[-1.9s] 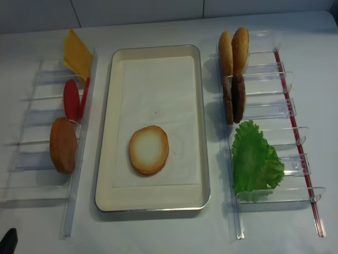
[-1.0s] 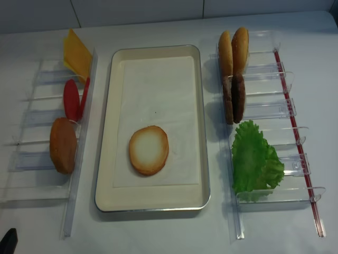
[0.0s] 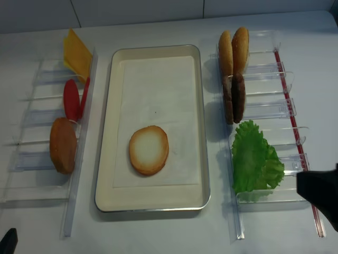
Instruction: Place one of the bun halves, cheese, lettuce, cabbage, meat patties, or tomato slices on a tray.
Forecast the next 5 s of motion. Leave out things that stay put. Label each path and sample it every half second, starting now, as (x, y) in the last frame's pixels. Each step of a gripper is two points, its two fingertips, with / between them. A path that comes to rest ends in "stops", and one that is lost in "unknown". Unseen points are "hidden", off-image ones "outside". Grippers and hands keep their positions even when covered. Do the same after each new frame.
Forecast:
green lettuce leaf: (249, 158) (249, 158) (249, 158) (249, 158) (247, 151) (242, 135) (187, 144) (134, 150) (135, 151) (143, 149) (148, 147)
right gripper: (297, 183)/(305, 190) (253, 164)/(273, 171) (247, 158)/(266, 160) (249, 151)/(259, 153) (249, 140)/(254, 142) (247, 122)/(251, 124) (190, 131)/(194, 133) (127, 135)/(132, 138) (130, 135)/(135, 137) (138, 134)/(143, 136) (138, 133)/(155, 140)

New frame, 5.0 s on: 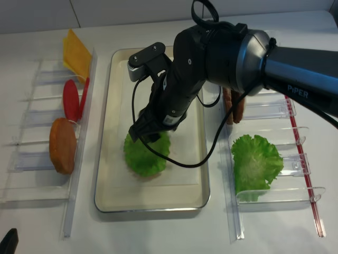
right gripper: (138, 133)/(155, 139) (143, 132)/(156, 142) (176, 75)/(190, 87) (244, 61)/(259, 70) (306, 130)/(314, 139) (331, 182)/(335, 189) (336, 204)/(337, 211) outside outside outside outside

